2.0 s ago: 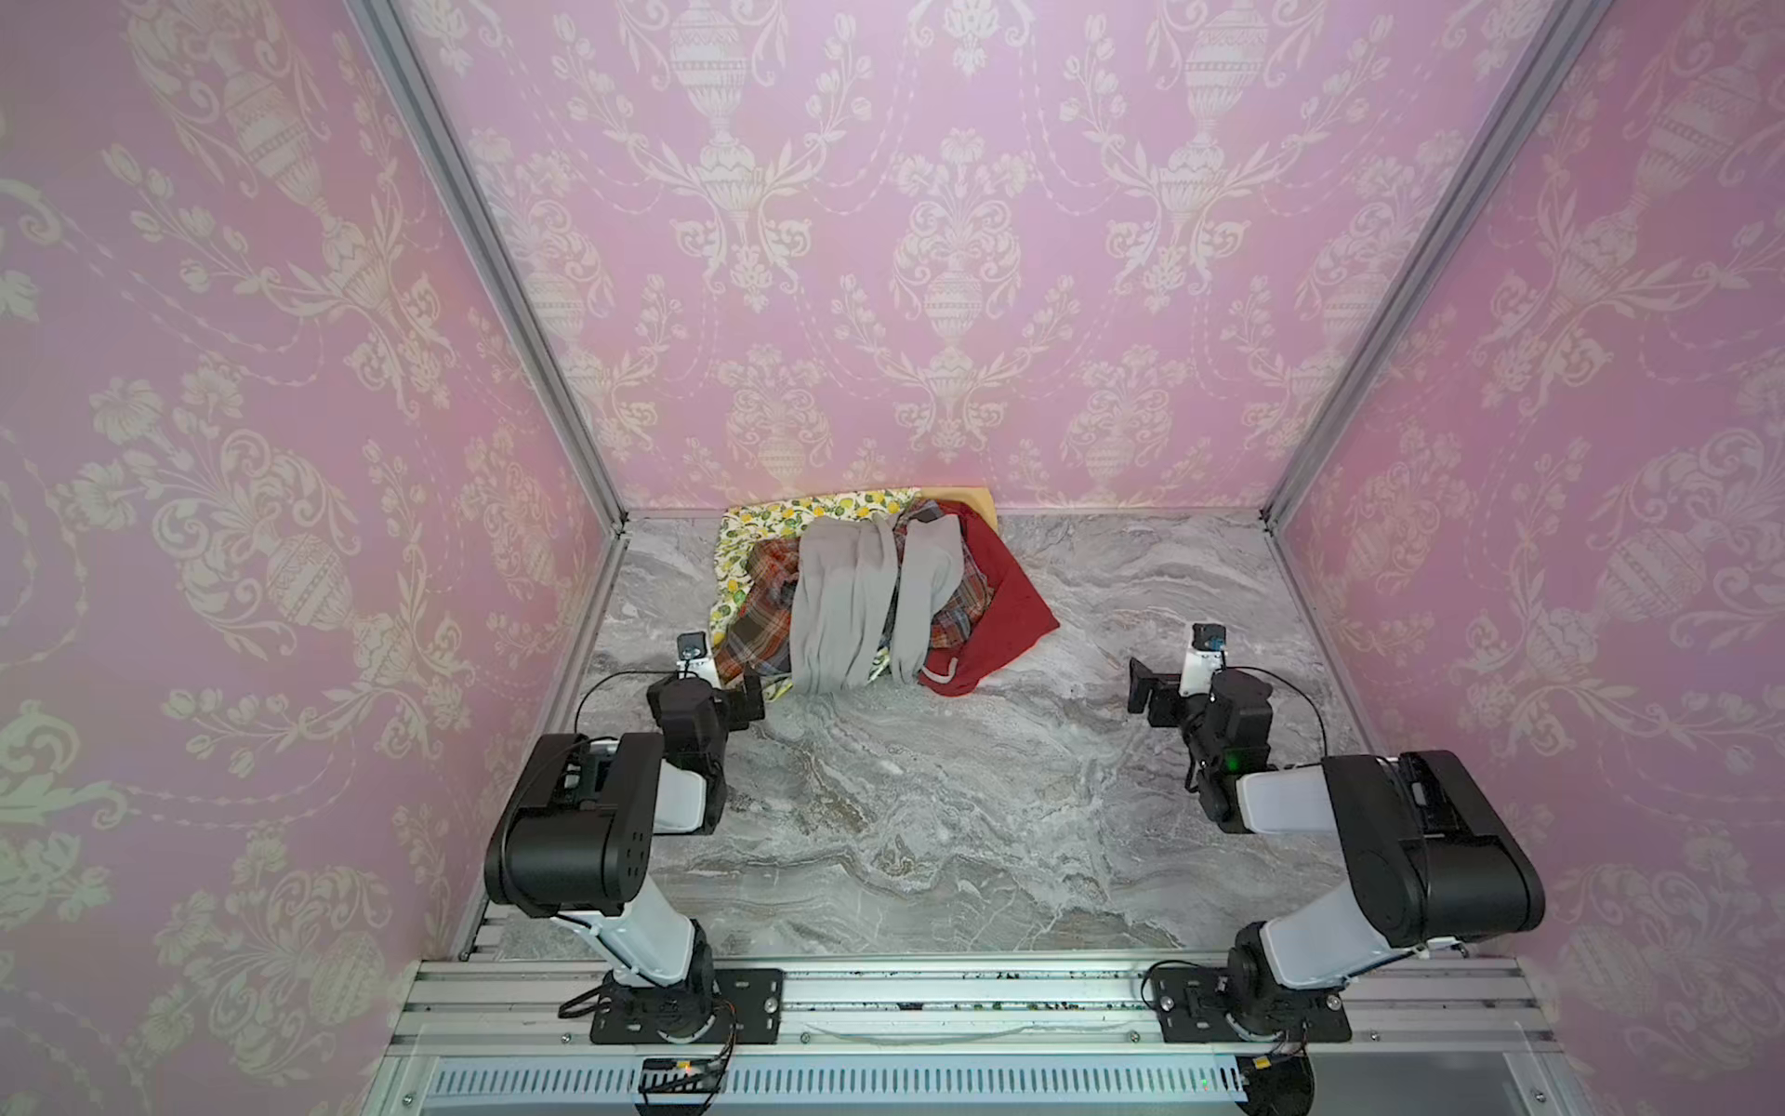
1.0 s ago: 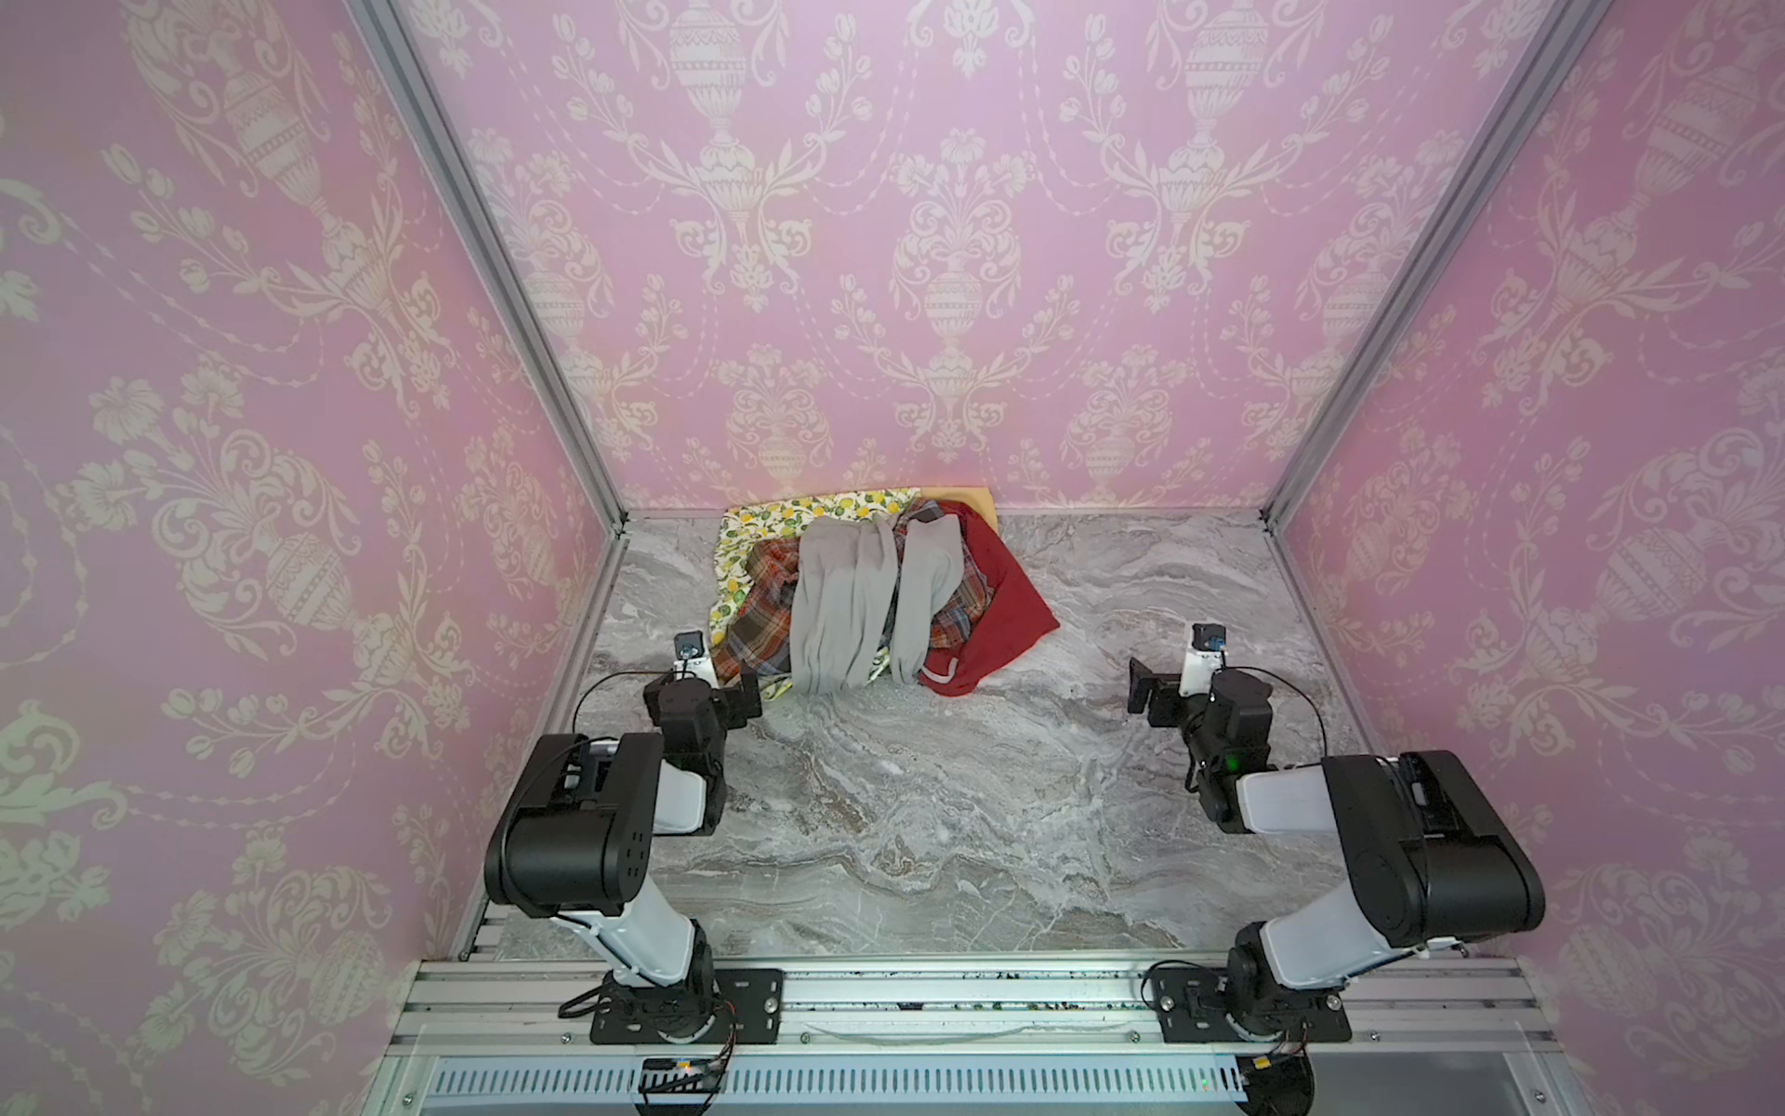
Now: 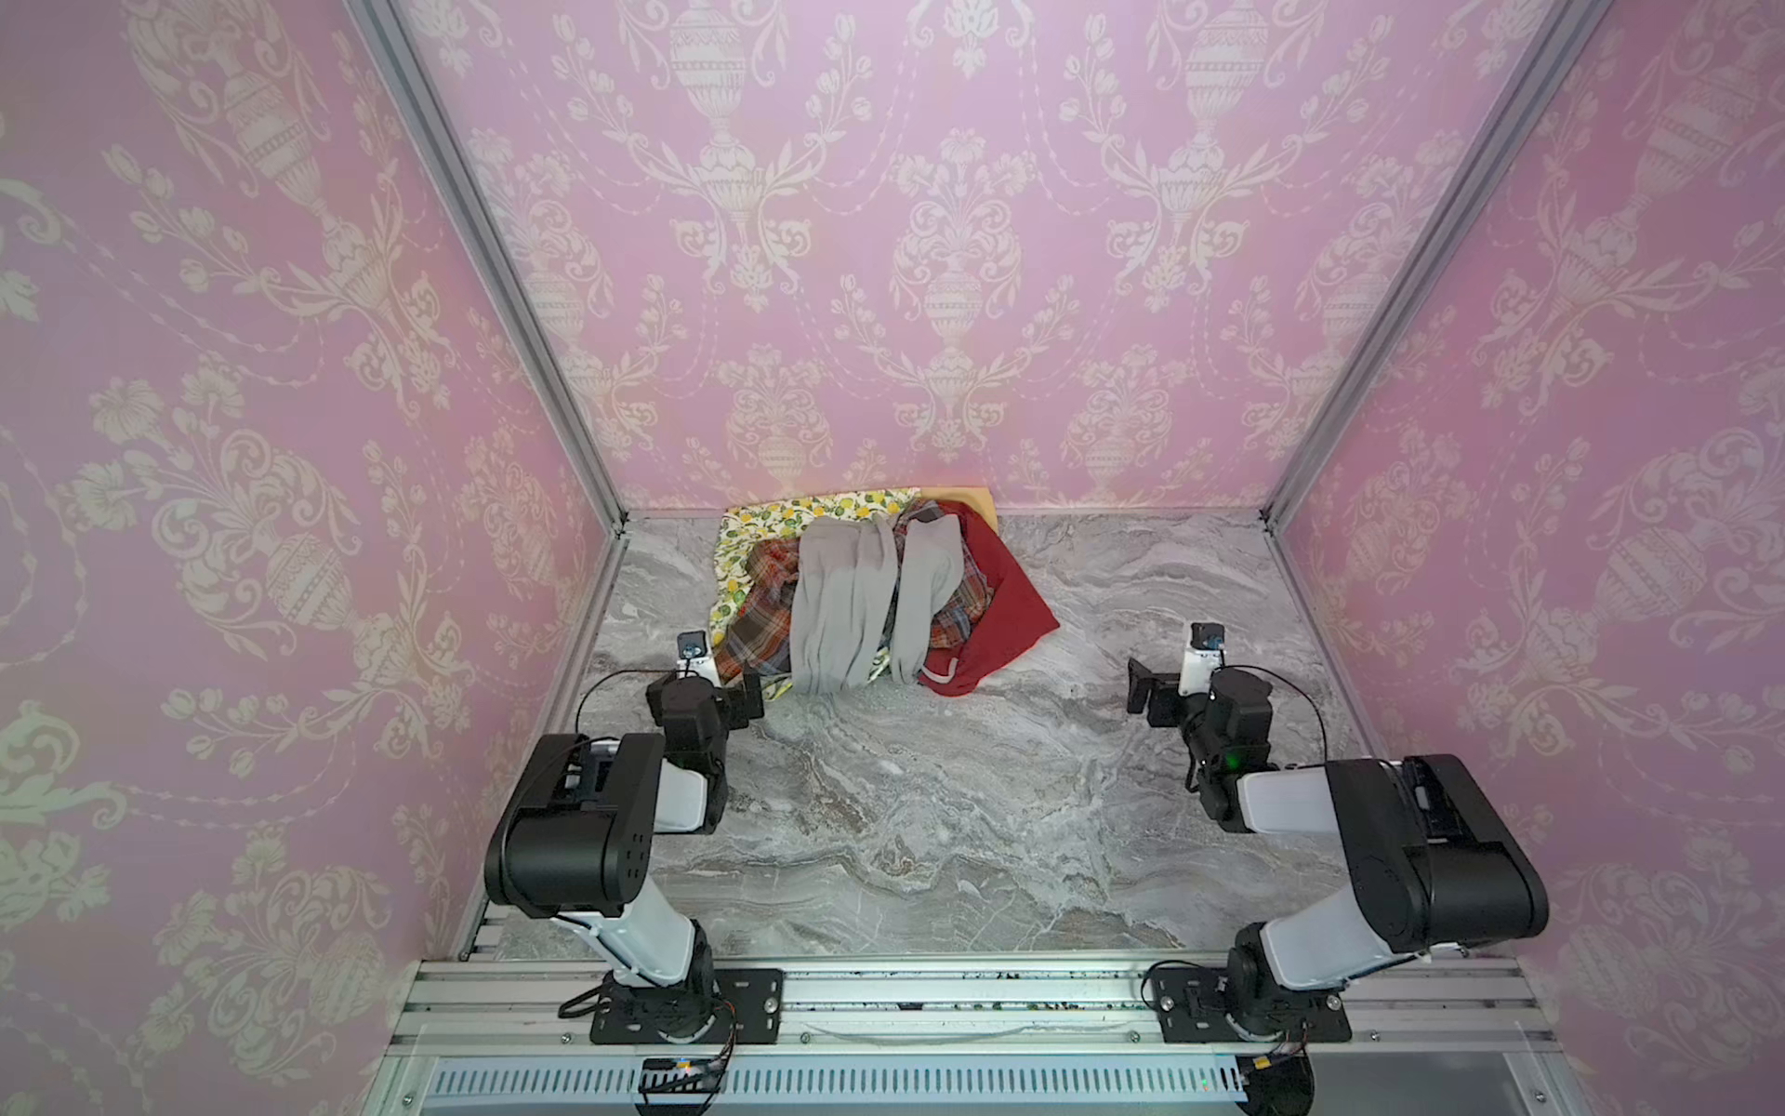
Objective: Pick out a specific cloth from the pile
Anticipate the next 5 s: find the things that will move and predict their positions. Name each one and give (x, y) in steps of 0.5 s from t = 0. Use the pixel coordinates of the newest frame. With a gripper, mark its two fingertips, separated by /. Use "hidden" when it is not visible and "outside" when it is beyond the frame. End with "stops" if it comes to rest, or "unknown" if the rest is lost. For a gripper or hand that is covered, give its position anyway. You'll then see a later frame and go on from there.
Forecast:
red cloth: (987, 603) (987, 603) (987, 603) (987, 603) (987, 603) (985, 603) (977, 601) (971, 573) (952, 525) (933, 488) (962, 496)
grey cloth: (867, 594) (867, 594) (867, 594) (867, 594) (867, 594) (867, 594) (867, 594) (860, 587) (843, 583) (827, 601) (826, 605)
plaid cloth: (848, 597) (848, 597) (848, 597) (848, 597) (848, 597) (848, 597) (848, 597) (841, 592) (821, 576) stops
robot's left gripper: (677, 674)/(745, 666) (677, 633)/(748, 626) (710, 584)/(783, 577) (813, 609)/(880, 626) (856, 651)/(916, 684) (855, 650)/(915, 684) (854, 648)/(915, 682) (823, 639)/(888, 665) (812, 634)/(878, 655) (806, 597)/(877, 616) (871, 530)/(940, 558)
robot's right gripper: (1131, 661)/(1196, 661) (1131, 651)/(1200, 649) (1099, 577)/(1167, 578) (1016, 603)/(1069, 608) (1004, 608)/(1051, 617) (1003, 626)/(1040, 633) (1014, 622)/(1016, 623) (991, 533)/(993, 533) (962, 457)/(965, 457) (923, 396)/(925, 395) (951, 374)/(954, 373)

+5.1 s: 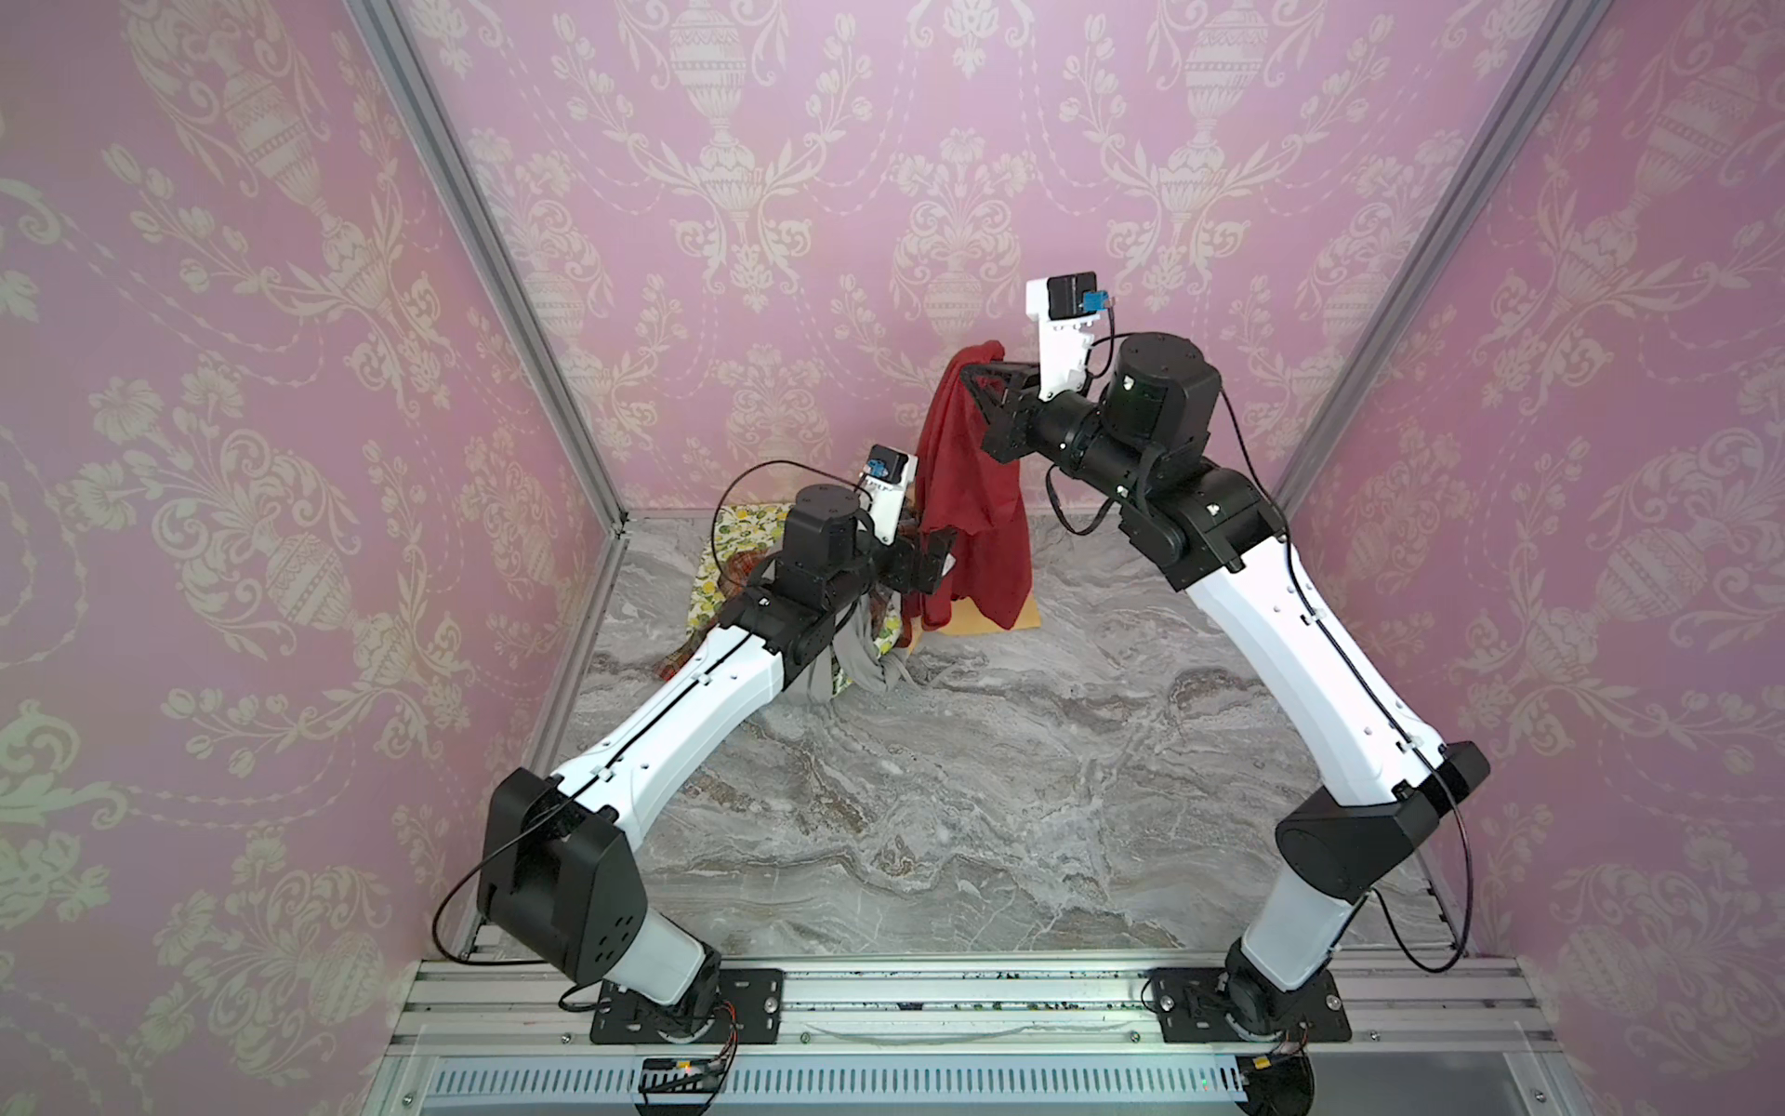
red cloth: (971, 499) (999, 530) (1031, 518) (1018, 521) (1027, 531) (1029, 535) (1025, 556) (1025, 579) (1041, 570) (1082, 580) (1176, 571)
plaid cloth: (812, 589) (826, 600) (840, 607) (857, 611) stops
robot's left gripper: (887, 503)/(955, 532) (1002, 491)/(1005, 492) (1021, 427)/(1025, 429) (1031, 436)/(1034, 437) (1039, 440)/(1042, 442) (1047, 446)/(1051, 447) (1043, 462)/(1046, 463) (1033, 518)/(1036, 520) (1015, 501)/(1059, 520) (1032, 490)/(1072, 521) (1023, 527)/(1062, 556)
robot's right gripper: (963, 369)/(966, 368) (1001, 399)/(1004, 399) (1081, 481)/(1086, 480) (1029, 568)/(1083, 544) (1018, 604)/(1070, 566) (998, 581)/(1059, 552) (1017, 550)/(1084, 531) (1040, 528)/(1043, 527) (1081, 501)/(1086, 499) (1124, 503)/(1129, 502) (1261, 465)/(1268, 465)

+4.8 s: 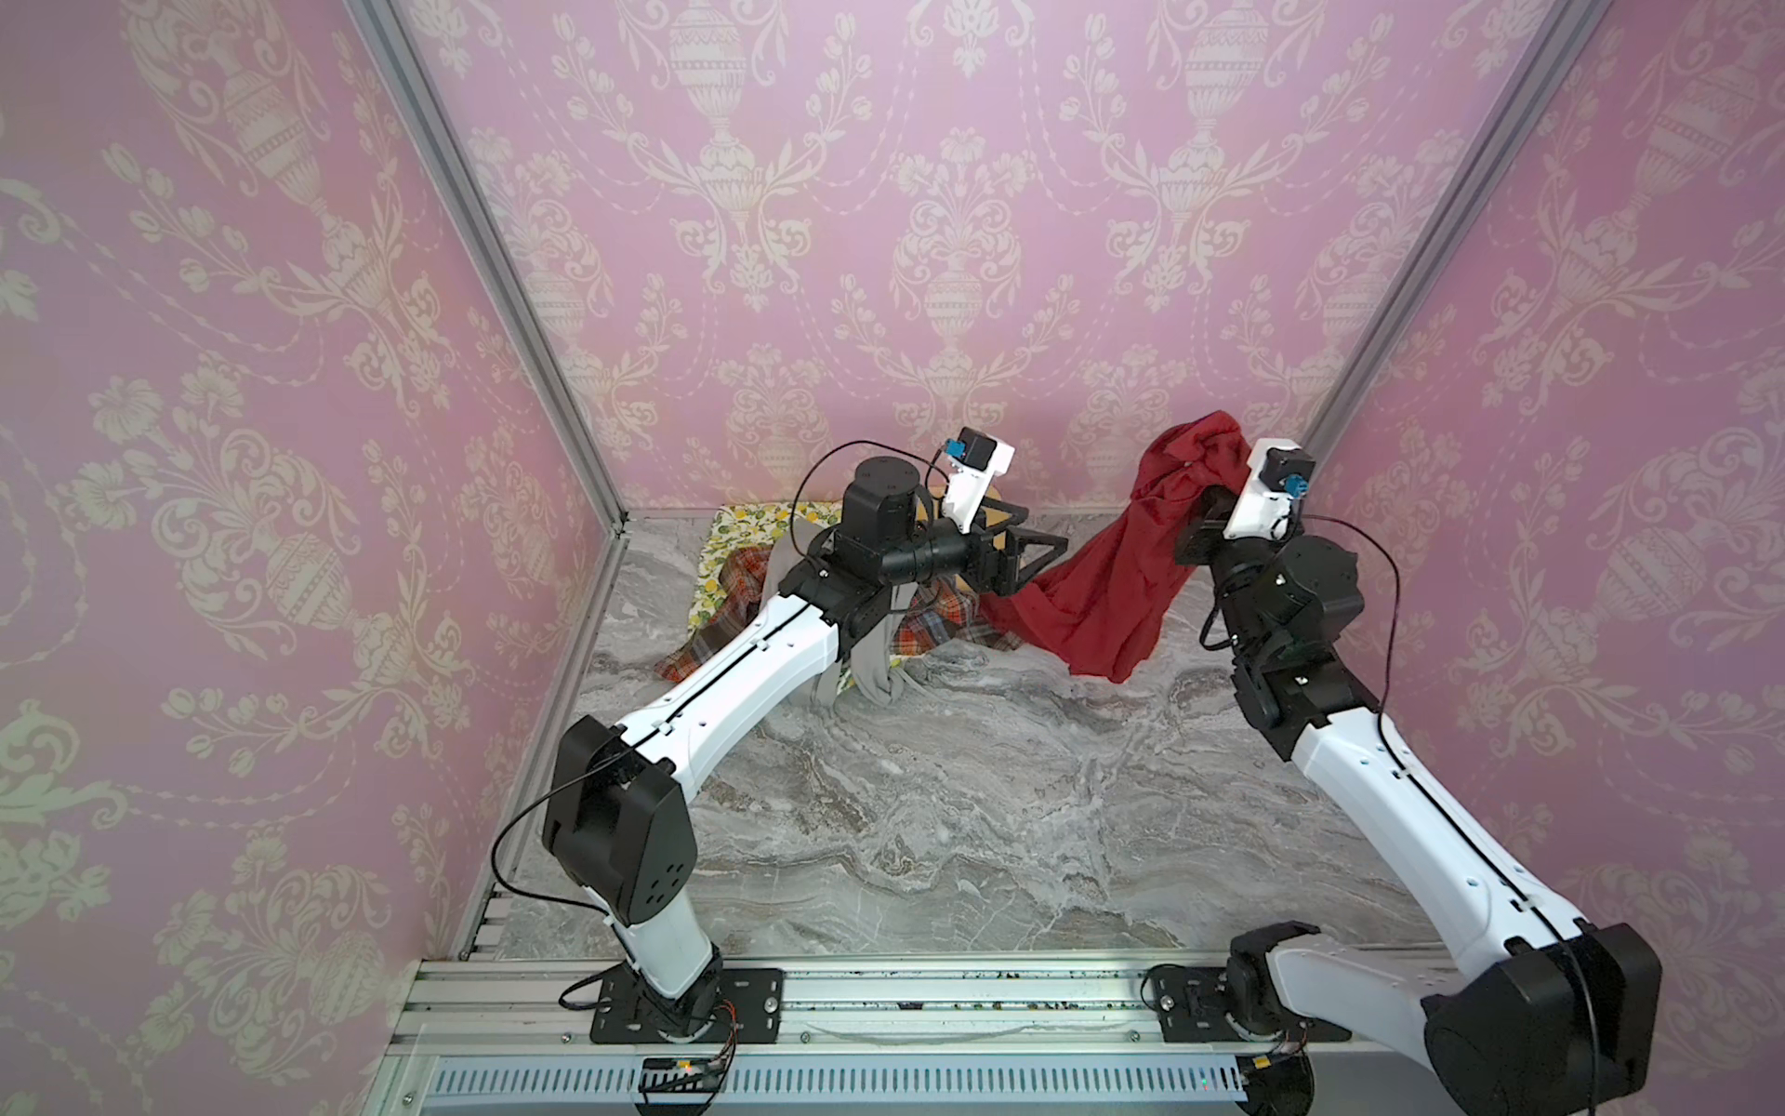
red cloth: (1138, 558) (1219, 585) (1196, 627) (1181, 660) (1186, 650) (1204, 606) (1205, 579) stops
robot's left gripper: (1026, 514)/(1065, 544) (1023, 527)/(1061, 556) (1009, 555)/(1048, 580) (985, 566)/(1025, 585) (960, 565)/(1002, 579) (938, 555)/(981, 565) (914, 559)/(959, 565) (887, 556)/(943, 562) (761, 539)/(830, 537) (671, 576)/(747, 561) (669, 608)/(744, 595)
robot's right gripper: (1209, 467)/(1215, 468) (1270, 477)/(1277, 478) (1235, 554)/(1240, 556) (1187, 669)/(1195, 672) (1170, 645)/(1201, 660) (1185, 596)/(1216, 613) (1176, 565)/(1209, 583) (1171, 546)/(1219, 571) (1164, 494)/(1232, 513) (1192, 534)/(1274, 538) (1180, 619)/(1259, 620)

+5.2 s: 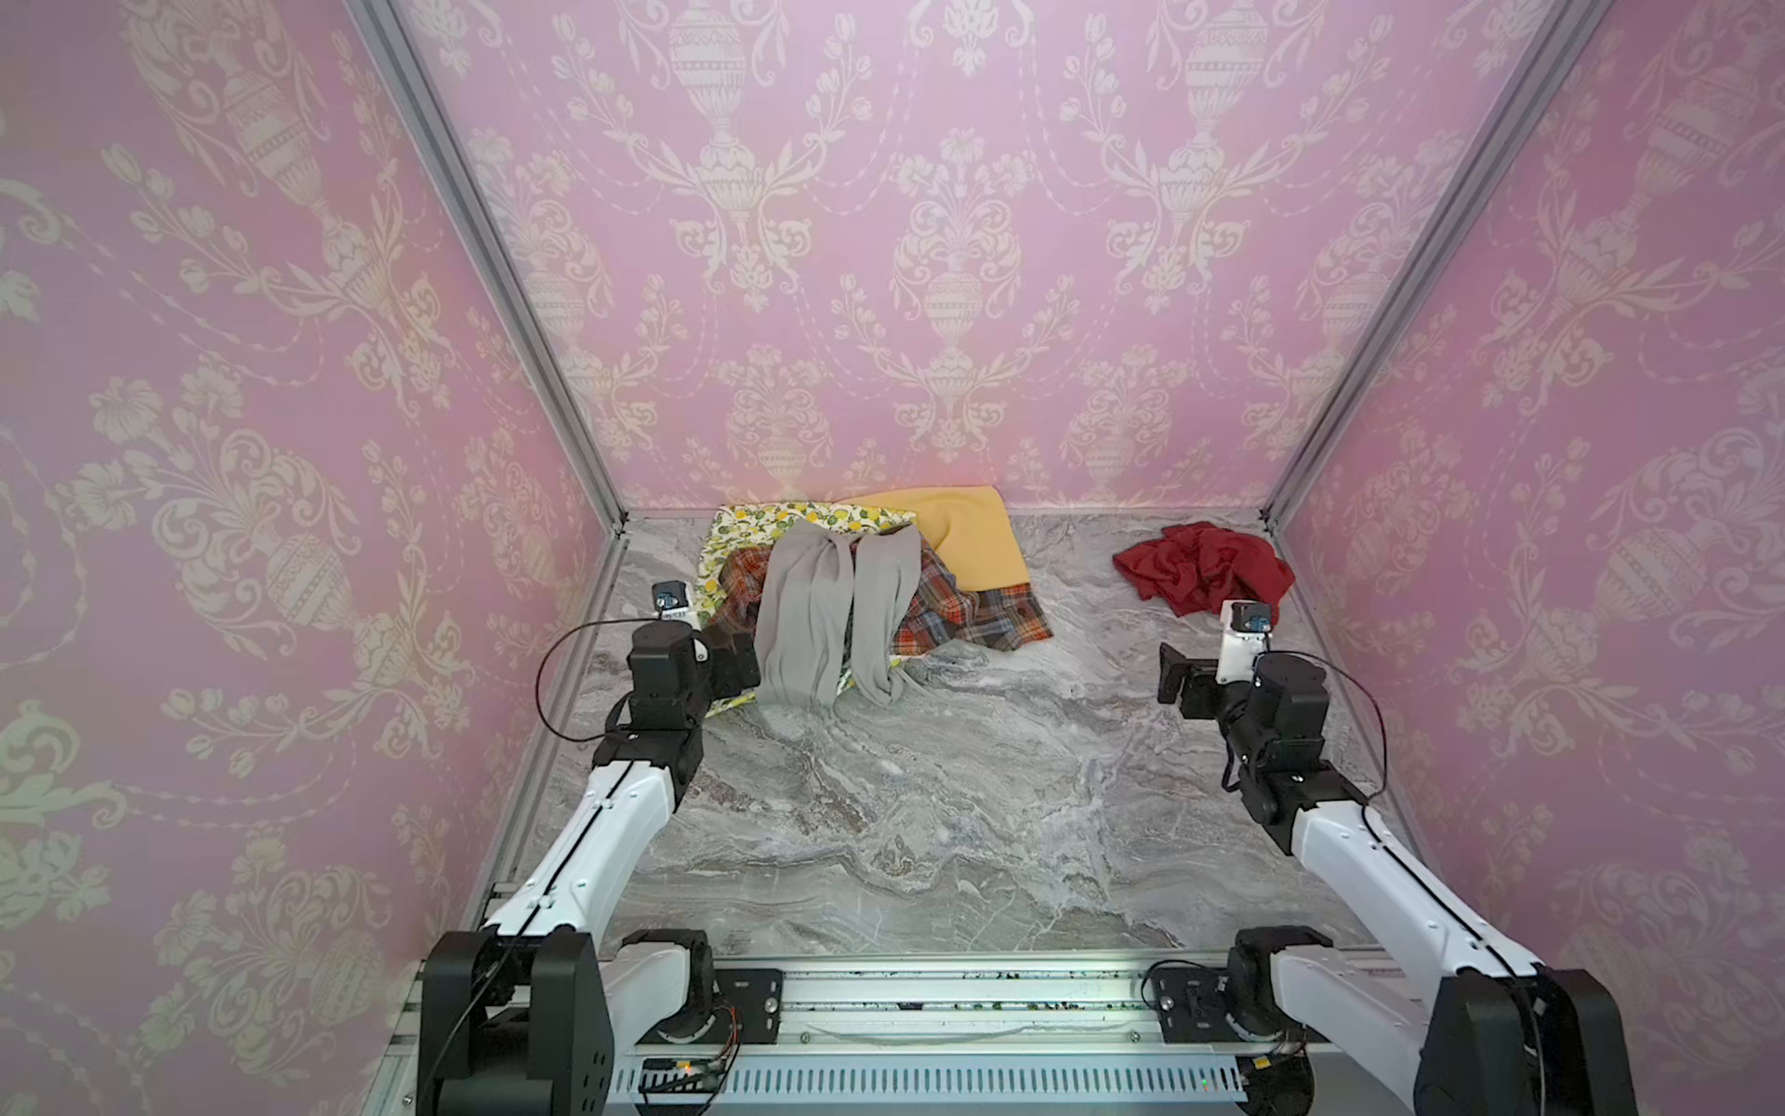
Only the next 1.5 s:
robot's left gripper: (672, 647)/(744, 635) (660, 674)/(728, 659) (687, 678)/(753, 670) (682, 668)/(749, 661)
robot's right gripper: (1161, 646)/(1236, 647) (1142, 667)/(1210, 669) stops

